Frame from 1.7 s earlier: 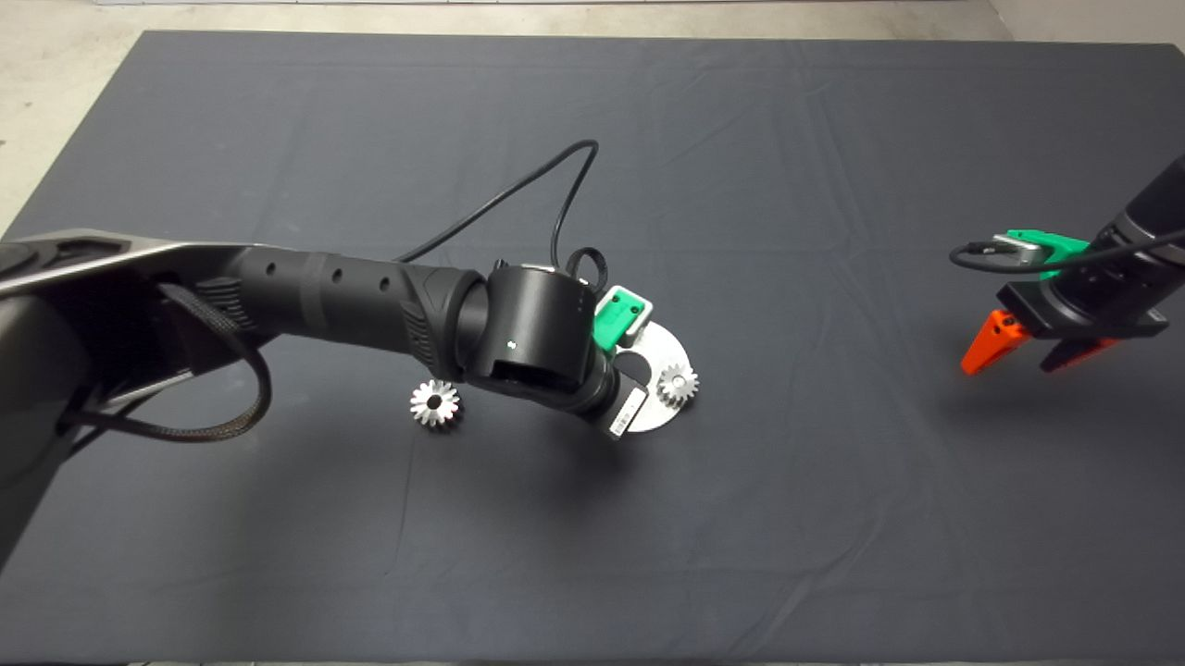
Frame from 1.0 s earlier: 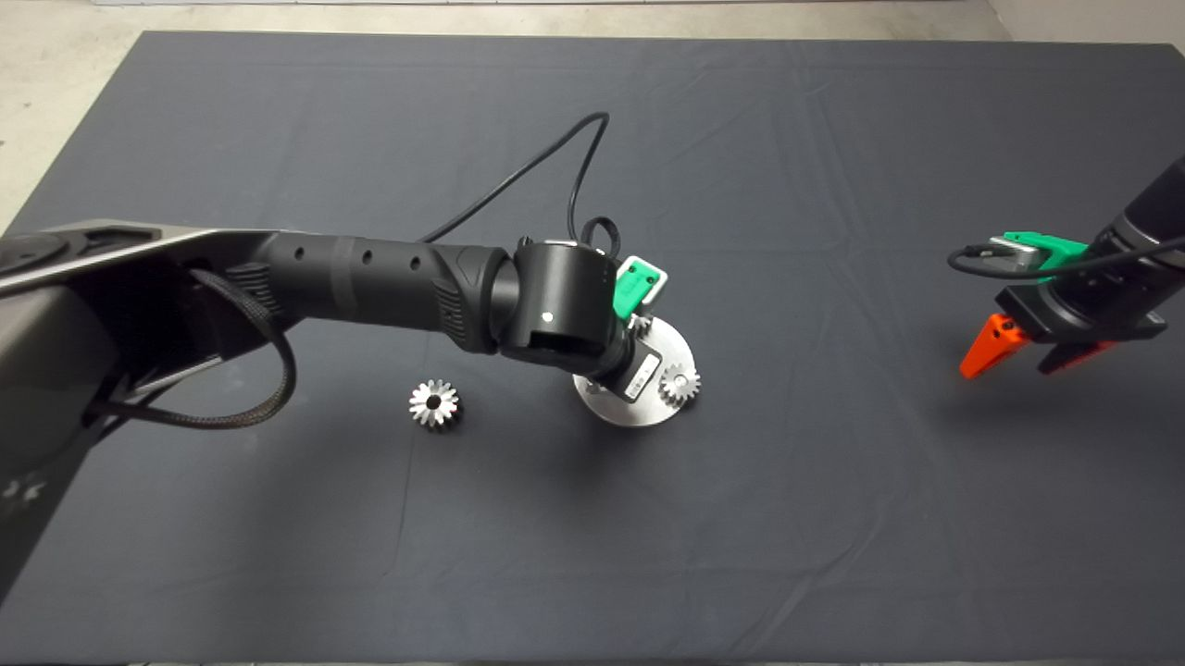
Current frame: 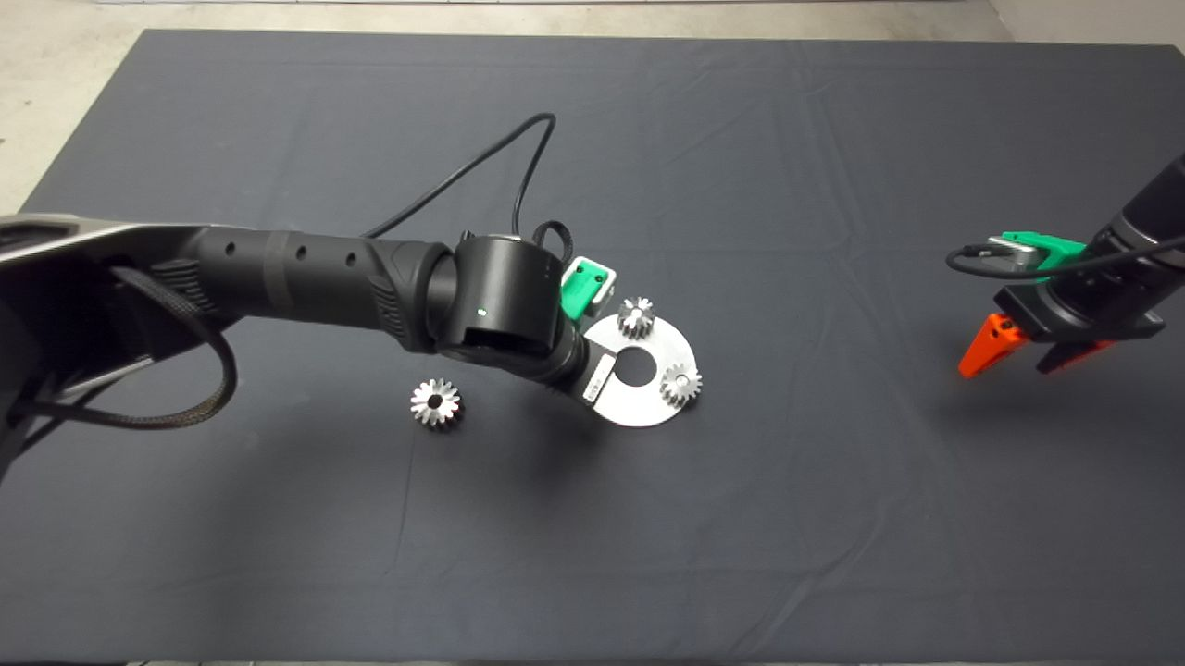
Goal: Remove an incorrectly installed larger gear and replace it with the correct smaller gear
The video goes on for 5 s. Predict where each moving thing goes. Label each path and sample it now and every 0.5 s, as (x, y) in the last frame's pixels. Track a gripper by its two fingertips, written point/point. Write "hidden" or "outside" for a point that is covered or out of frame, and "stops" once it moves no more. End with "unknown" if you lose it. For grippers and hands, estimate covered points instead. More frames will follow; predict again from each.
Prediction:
small silver gear: hidden hidden hidden (604, 327) (601, 335) (597, 350) (592, 364) (588, 369) hidden hidden hidden
robot's left gripper: (564, 362)/(585, 372) (563, 364)/(584, 374) (566, 356)/(584, 365) (610, 313)/(628, 322) (609, 314)/(627, 321) (583, 329)/(601, 334) (585, 360)/(604, 364) (587, 348)/(606, 351) (583, 359)/(601, 361) (585, 357)/(603, 358) (595, 361)/(613, 361)

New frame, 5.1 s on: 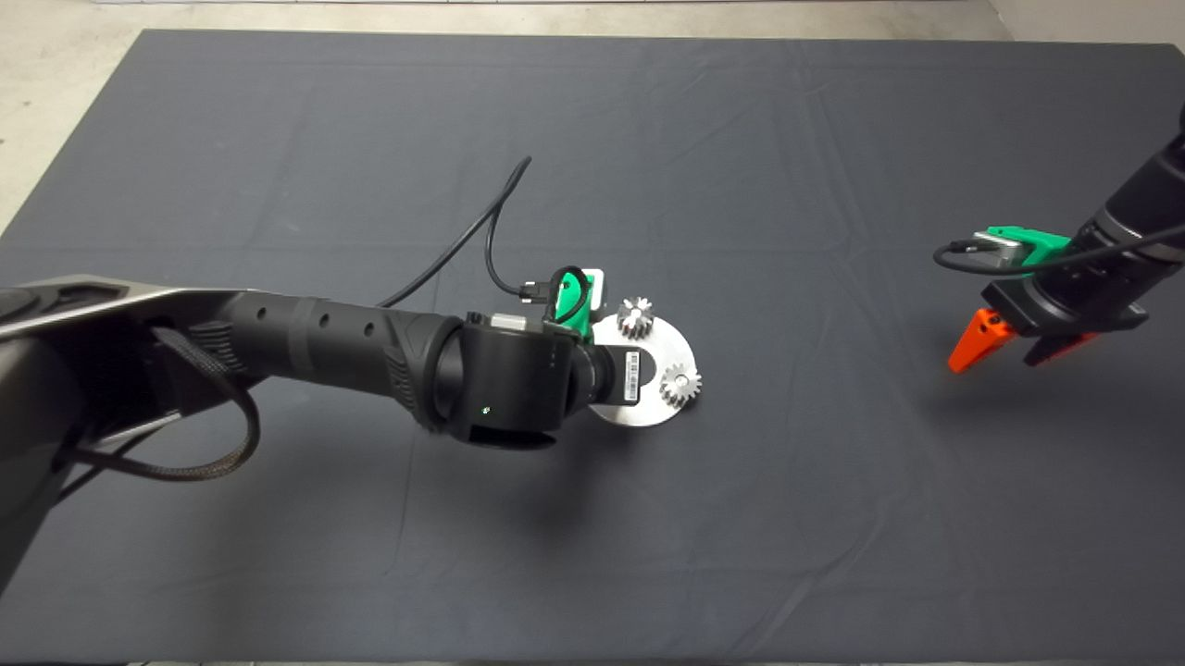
robot's left gripper: (596, 368)/(614, 368) (593, 359)/(611, 359) (587, 352)/(604, 353) (587, 370)/(605, 371) (585, 358)/(602, 359) (580, 340)/(597, 340) (584, 345)/(601, 345) (588, 358)/(606, 358) (595, 367)/(613, 367) stops
robot's right gripper: (963, 368)/(1030, 364) (963, 368)/(1030, 364) (963, 367)/(1029, 362) (951, 357)/(1016, 353) stops

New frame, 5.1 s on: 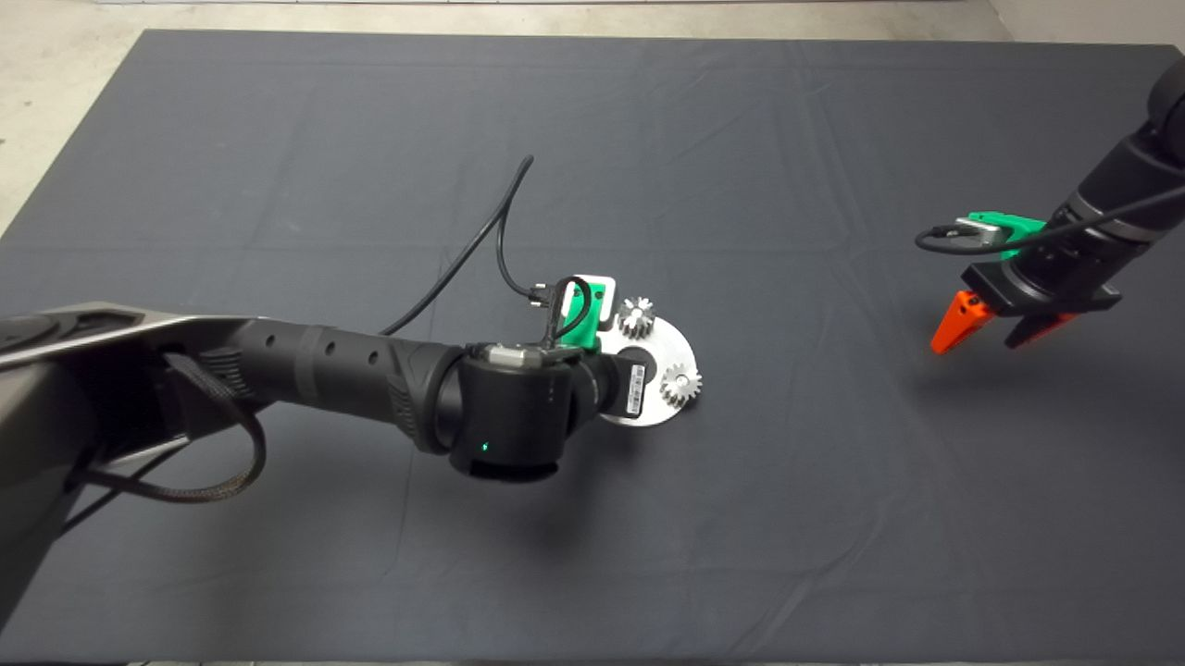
small silver gear: hidden hidden hidden (581, 368) (581, 366) (587, 369) (594, 375) (596, 376) (596, 375) (600, 379) (603, 383)
robot's left gripper: (602, 369)/(620, 371) (596, 429)/(613, 437) (589, 362)/(606, 371) (578, 348)/(595, 356) (577, 350)/(593, 357) (592, 357)/(609, 363) (596, 374)/(613, 379) (593, 365)/(610, 371) (586, 362)/(602, 367) (586, 368)/(603, 374) (606, 377)/(622, 383)
robot's right gripper: (946, 350)/(1011, 346) (952, 351)/(1017, 348) (951, 352)/(1017, 348) (949, 356)/(1014, 351) (949, 361)/(1014, 355) (961, 368)/(1026, 362) (970, 375)/(1036, 368) (977, 382)/(1042, 374) (976, 384)/(1042, 375) (979, 375)/(1045, 367) (981, 364)/(1047, 357)

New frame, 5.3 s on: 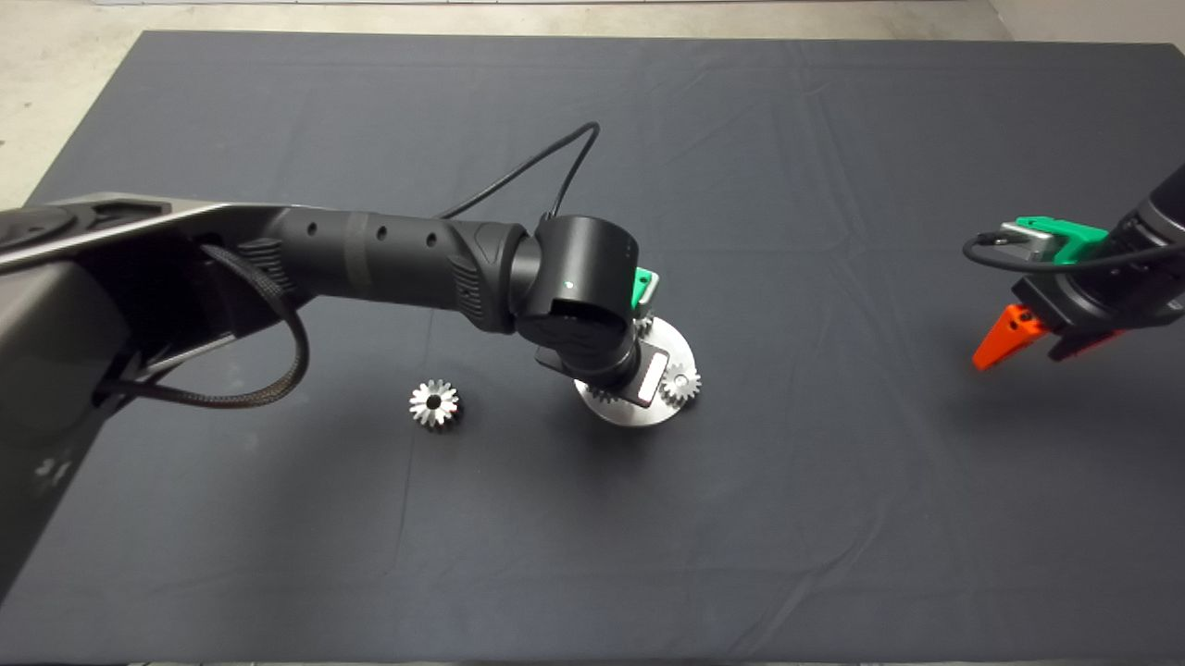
small silver gear: (605, 385) (605, 385) (623, 376) (621, 355) (600, 341) (593, 352) (595, 362) (596, 366) hidden hidden (598, 379)
robot's left gripper: (606, 375)/(623, 381) (603, 373)/(620, 379) (632, 363)/(648, 369) (632, 345)/(649, 352) (596, 322)/(613, 327) (592, 340)/(608, 344) (596, 350)/(613, 355) (593, 355)/(610, 360) (579, 364)/(595, 368) (591, 367)/(607, 371) (592, 370)/(609, 374)
robot's right gripper: (988, 365)/(1056, 359) (991, 366)/(1059, 360) (989, 365)/(1057, 360) (978, 358)/(1045, 352) (975, 355)/(1042, 349) (976, 349)/(1043, 345) (967, 343)/(1034, 339) (962, 336)/(1029, 333) (957, 333)/(1023, 330) stops

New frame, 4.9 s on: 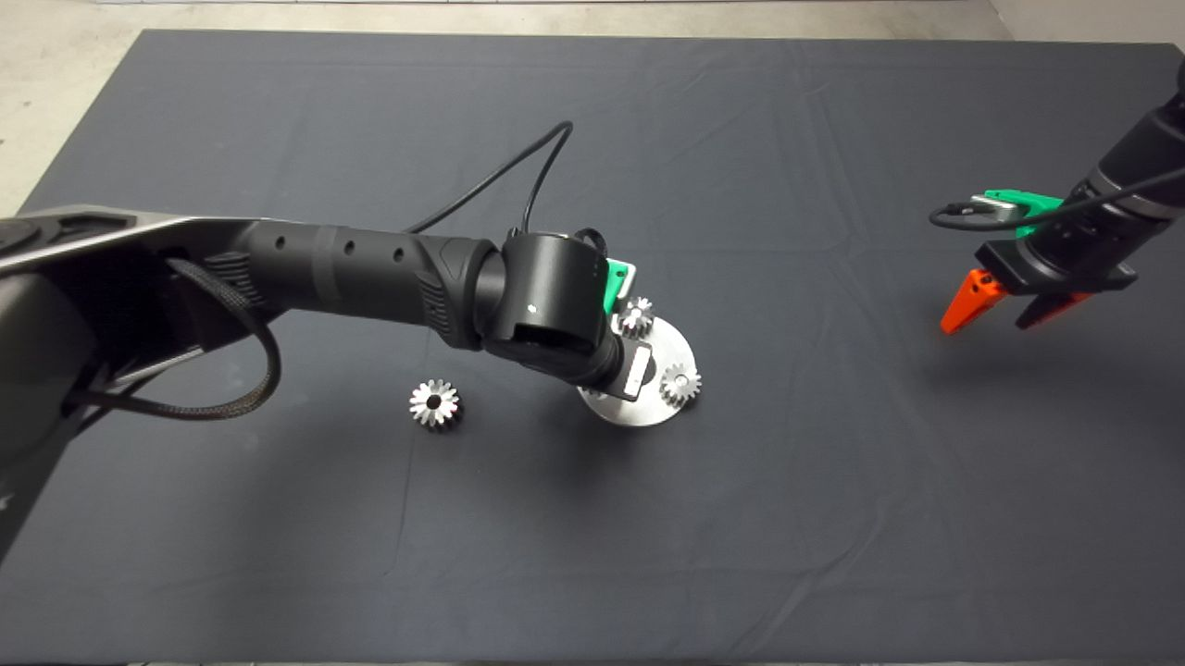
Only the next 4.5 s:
robot's left gripper: (594, 368)/(611, 373) (584, 371)/(600, 375) (583, 371)/(600, 375) (582, 371)/(602, 376) (581, 372)/(606, 381) (571, 389)/(603, 401) (550, 389)/(592, 406) (490, 303)/(548, 324) (463, 357)/(553, 380) (442, 411)/(551, 436)
robot's right gripper: (956, 329)/(1022, 326) (958, 324)/(1024, 321) (957, 320)/(1023, 317) (953, 318)/(1019, 314) (948, 317)/(1014, 313) (947, 318)/(1013, 314) (944, 323)/(1008, 317) (955, 321)/(1027, 304) (1075, 347)/(1169, 314) (1115, 389)/outside

